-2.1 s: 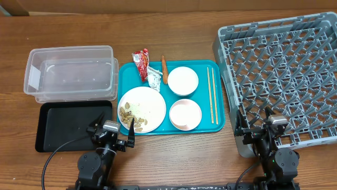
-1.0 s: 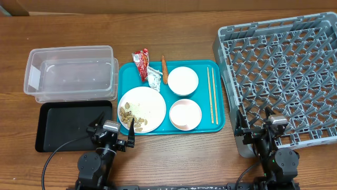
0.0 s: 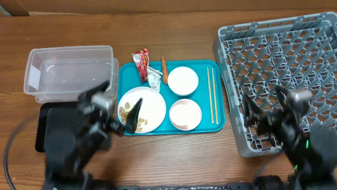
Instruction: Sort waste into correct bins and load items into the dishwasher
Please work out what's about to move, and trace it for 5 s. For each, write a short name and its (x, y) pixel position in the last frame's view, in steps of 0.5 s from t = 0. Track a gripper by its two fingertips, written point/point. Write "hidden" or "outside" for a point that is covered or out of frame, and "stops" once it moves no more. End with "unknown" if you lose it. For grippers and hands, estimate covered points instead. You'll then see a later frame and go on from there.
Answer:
white cup: (183, 113) (183, 113) (182, 113) (182, 113) (182, 108) (187, 85) (194, 63) (197, 60) (220, 63) (254, 74) (266, 97)
robot's left gripper: (112, 79)/(142, 96) (152, 63)/(171, 77) (165, 98)/(185, 107) (164, 105)/(177, 111) (171, 110)/(172, 111) (164, 60)/(164, 60) (183, 61)/(183, 61) (190, 63)/(190, 63) (188, 64)/(192, 59) (169, 59)/(179, 53) (156, 68)/(173, 63)
robot's right gripper: (242, 95)/(273, 86) (220, 88)/(243, 86) (215, 86)/(235, 84) (215, 86)/(235, 84) (215, 86)/(235, 84) (215, 77)/(230, 75) (200, 67)/(211, 58) (198, 71)/(204, 58) (201, 69)/(206, 60) (256, 83)/(273, 90) (263, 95)/(279, 103)

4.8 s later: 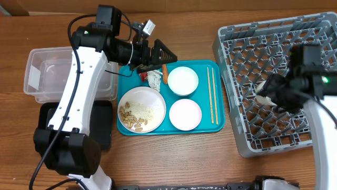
white cup: (266, 93) (266, 101) stops
white bowl: (183, 81) (183, 81) (183, 81) (183, 81) (183, 81) (187, 81) (227, 66) (290, 43) (296, 49) (289, 53) (284, 55)
robot's left gripper: (161, 66)/(176, 59) (156, 68)/(172, 66) (150, 79)/(170, 82) (86, 80)/(116, 70) (52, 98)/(86, 81) stops
robot's right gripper: (264, 93)/(281, 102) (259, 94)/(282, 105) (234, 73)/(255, 79) (203, 72)/(217, 73) (198, 86)/(207, 86) (200, 84)/(200, 84) (245, 55)/(245, 55) (299, 58)/(299, 58) (306, 62)/(306, 62) (297, 63)/(297, 63) (297, 58)/(297, 58)

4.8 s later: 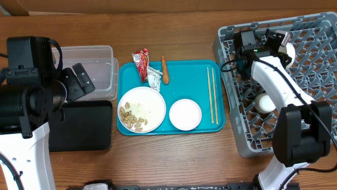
white bowl: (283, 55) (286, 54) (287, 55) (273, 57) (259, 59) stops
pink bowl: (185, 115) (185, 115) (185, 115) (185, 115) (185, 115) (185, 115) (185, 114) (221, 66) (298, 40) (324, 44) (311, 49)
robot's right gripper: (291, 62)/(292, 62) (296, 58)/(296, 58) (296, 61)/(296, 61) (261, 64)/(275, 62) (208, 80)/(220, 79) (195, 116)/(204, 113) (202, 117)/(204, 117) (229, 76)/(229, 76) (326, 55)/(326, 55) (332, 55)/(332, 56) (319, 57)/(320, 57)

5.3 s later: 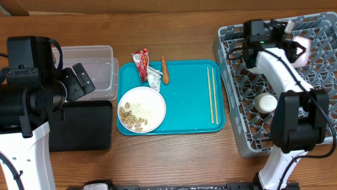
pink bowl: (299, 52) (287, 54) stops
wooden chopstick: (210, 95) (210, 95) (210, 95) (209, 95) (204, 95) (207, 79) (245, 57) hidden hidden hidden hidden
robot's right gripper: (293, 51)/(307, 52) (258, 43)/(280, 44) (199, 85)/(213, 84) (201, 99)/(213, 98) (204, 104)/(207, 104) (210, 85)/(210, 85) (248, 68)/(248, 68) (234, 76)/(246, 73) (201, 87)/(212, 84) (211, 97)/(221, 96) (213, 102)/(213, 102)

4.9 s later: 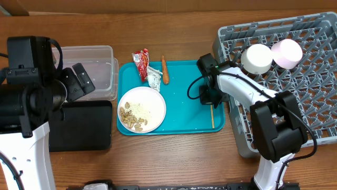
wooden chopstick: (211, 100) (227, 62) (234, 69) stops
robot's left gripper: (52, 98)/(86, 81) (52, 98)/(86, 81) (52, 98)/(86, 81) (52, 98)/(86, 81) (52, 98)/(86, 81) (52, 98)/(86, 81) (52, 98)/(86, 81) (52, 98)/(86, 81) (52, 98)/(86, 81) (52, 98)/(86, 81) (110, 72)/(137, 61)
robot's right gripper: (213, 102)/(213, 102) (231, 66)/(231, 66) (233, 69)/(244, 65) (213, 70)/(240, 61) (228, 98)/(260, 84) (272, 116)/(315, 108) (248, 102)/(281, 99) (238, 108)/(267, 103) (236, 109)/(264, 105) stops

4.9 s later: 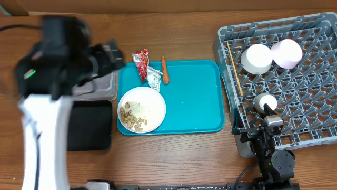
orange carrot: (165, 70) (165, 70) (165, 70) (166, 70) (151, 67) (134, 77) (113, 108) (92, 139) (92, 139) hidden hidden
crumpled white napkin: (154, 79) (154, 79) (154, 79) (154, 79) (154, 79) (154, 79) (154, 79) (154, 79) (154, 79) (155, 79) (156, 71)
robot's left gripper: (94, 69)/(123, 56) (141, 67)/(159, 63) (157, 68)/(175, 70) (165, 72)/(170, 72) (165, 62)/(169, 62) (117, 71)/(121, 70) (83, 127)/(86, 123) (80, 138)/(94, 119) (117, 84)/(136, 80) (146, 76)/(162, 77) (158, 76)/(158, 76)

